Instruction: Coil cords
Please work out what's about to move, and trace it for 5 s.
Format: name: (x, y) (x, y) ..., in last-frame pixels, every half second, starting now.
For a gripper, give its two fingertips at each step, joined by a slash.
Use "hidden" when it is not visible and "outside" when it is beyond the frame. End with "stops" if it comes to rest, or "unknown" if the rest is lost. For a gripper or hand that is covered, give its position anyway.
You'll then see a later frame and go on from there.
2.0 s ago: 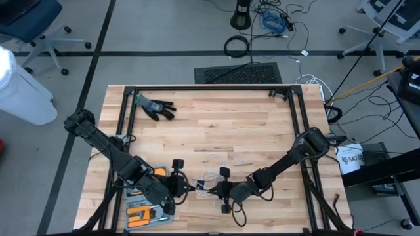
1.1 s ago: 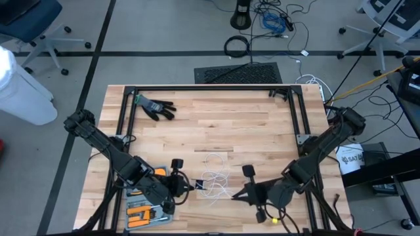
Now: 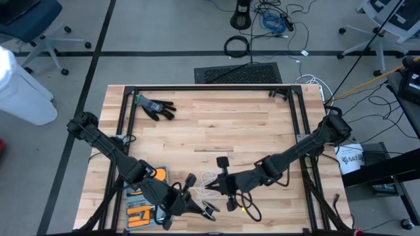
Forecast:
black spool: (209, 210) (211, 209) (211, 197) (207, 180) (202, 176) (202, 179) (203, 184) (206, 187) (209, 193) (209, 202) (210, 194)
robot's left gripper: (202, 212)/(202, 212) (205, 210)/(205, 210) (206, 199)/(205, 199) (201, 182)/(201, 182) (197, 178)/(197, 178) (195, 181)/(195, 182) (194, 182)/(194, 182) (200, 190)/(200, 190) (203, 195)/(203, 195) (203, 207)/(203, 207) (205, 195)/(205, 195)
robot's right gripper: (206, 188)/(206, 188) (208, 196)/(208, 196) (213, 202)/(213, 202) (220, 193)/(220, 193) (222, 190)/(222, 190) (214, 180)/(214, 180) (210, 174)/(210, 174) (205, 174)/(205, 174) (205, 175)/(204, 174) (202, 169)/(200, 165) (226, 182)/(225, 178)

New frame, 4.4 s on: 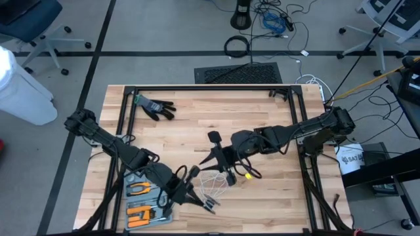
black spool: (209, 204) (210, 196) (211, 188) (211, 181) (211, 181) (211, 180) (211, 178) (204, 177) (193, 177) (187, 174) (187, 174)
robot's left gripper: (203, 205)/(203, 205) (206, 199)/(205, 199) (205, 188)/(204, 188) (205, 183)/(205, 183) (205, 183)/(205, 183) (205, 183)/(205, 183) (205, 181)/(205, 182) (201, 176)/(201, 177) (189, 180)/(189, 180) (183, 178)/(183, 179) (182, 178)/(182, 178)
robot's right gripper: (201, 170)/(200, 166) (223, 177)/(223, 173) (214, 197)/(214, 189) (194, 192)/(197, 181) (197, 196)/(199, 187) (195, 189)/(198, 181) (195, 184)/(196, 182) (205, 195)/(205, 195) (213, 202)/(213, 202) (225, 194)/(225, 194) (232, 192)/(232, 188)

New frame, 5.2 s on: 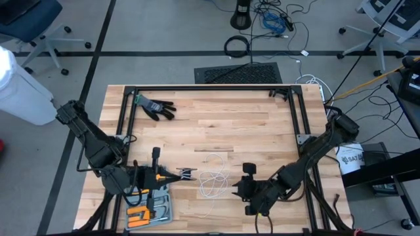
black spool: (186, 174) (188, 170) (188, 174) (188, 174) (188, 174) (184, 182) (182, 184) (186, 181) (189, 186) (196, 193) (199, 200)
robot's left gripper: (182, 178)/(182, 179) (184, 175)/(184, 175) (184, 178)/(184, 179) (184, 178)/(184, 179) (184, 178)/(184, 179) (180, 185)/(180, 185) (178, 186)/(178, 186) (181, 184)/(181, 184) (183, 189)/(182, 189) (190, 197)/(190, 197) (193, 201)/(192, 202)
robot's right gripper: (233, 192)/(233, 186) (203, 194)/(203, 186) (188, 180)/(188, 173) (185, 178)/(186, 171) (184, 173)/(185, 168) (189, 177)/(189, 177) (206, 191)/(206, 191) (212, 196)/(212, 196) (210, 184)/(210, 184) (199, 175)/(199, 175) (193, 184)/(193, 184)

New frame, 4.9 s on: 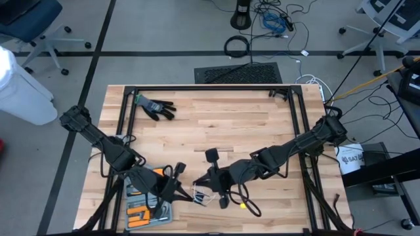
black spool: (199, 199) (199, 205) (201, 200) (205, 176) (210, 164) (211, 169) (212, 174) (212, 178) stops
robot's left gripper: (193, 199)/(193, 200) (193, 205)/(193, 205) (193, 206)/(193, 206) (201, 170)/(201, 170) (205, 170)/(205, 171) (206, 179)/(206, 179) (206, 185)/(206, 186) stops
robot's right gripper: (193, 183)/(193, 183) (191, 184)/(191, 182) (218, 178)/(217, 174) (218, 185)/(219, 181) (214, 185)/(215, 177) (208, 182)/(208, 172) (206, 186)/(204, 176) (203, 187)/(202, 173) (195, 191)/(193, 181) (196, 188)/(196, 187) (200, 197)/(200, 195)

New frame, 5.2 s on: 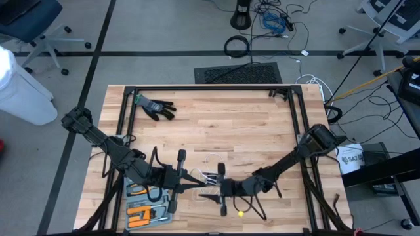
black spool: (211, 180) (211, 180) (210, 184) (208, 188) (204, 192) (202, 192) (200, 194) (203, 192) (202, 197) (204, 201) (211, 207)
robot's left gripper: (206, 185)/(206, 185) (206, 185)/(206, 185) (205, 189)/(205, 189) (203, 191)/(203, 192) (199, 193)/(199, 193) (196, 195)/(196, 195) (194, 197)/(194, 197) (198, 195)/(198, 195) (195, 198)/(195, 198) (197, 204)/(196, 204) (208, 208)/(208, 209)
robot's right gripper: (199, 194)/(199, 186) (196, 186)/(196, 179) (197, 186)/(197, 185) (201, 195)/(201, 195) (213, 200)/(213, 200) (225, 200)/(225, 200) (224, 200)/(224, 200) (228, 205)/(228, 205) (228, 198)/(228, 198) (223, 195)/(223, 195) (215, 191)/(215, 191)

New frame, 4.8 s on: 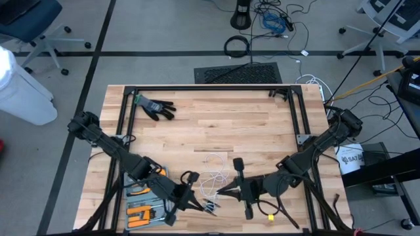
black spool: (210, 207) (214, 207) (217, 207) (219, 205) (218, 201) (214, 204) (213, 203) (213, 203) (213, 203) (210, 205) (206, 207)
robot's left gripper: (203, 209)/(203, 209) (210, 209)/(210, 209) (211, 212)/(211, 212) (212, 203)/(212, 204) (212, 203)/(212, 204) (208, 206)/(208, 206) (208, 205)/(208, 206) (208, 205)/(208, 205) (208, 205)/(208, 205) (205, 209)/(204, 209) (200, 210)/(200, 211)
robot's right gripper: (217, 192)/(217, 192) (212, 189)/(212, 189) (214, 192)/(212, 189) (229, 201)/(229, 195) (217, 204)/(217, 192) (207, 203)/(208, 196) (211, 202)/(211, 201) (211, 203)/(212, 194) (209, 199)/(210, 199) (217, 207)/(217, 207) (220, 212)/(220, 212)

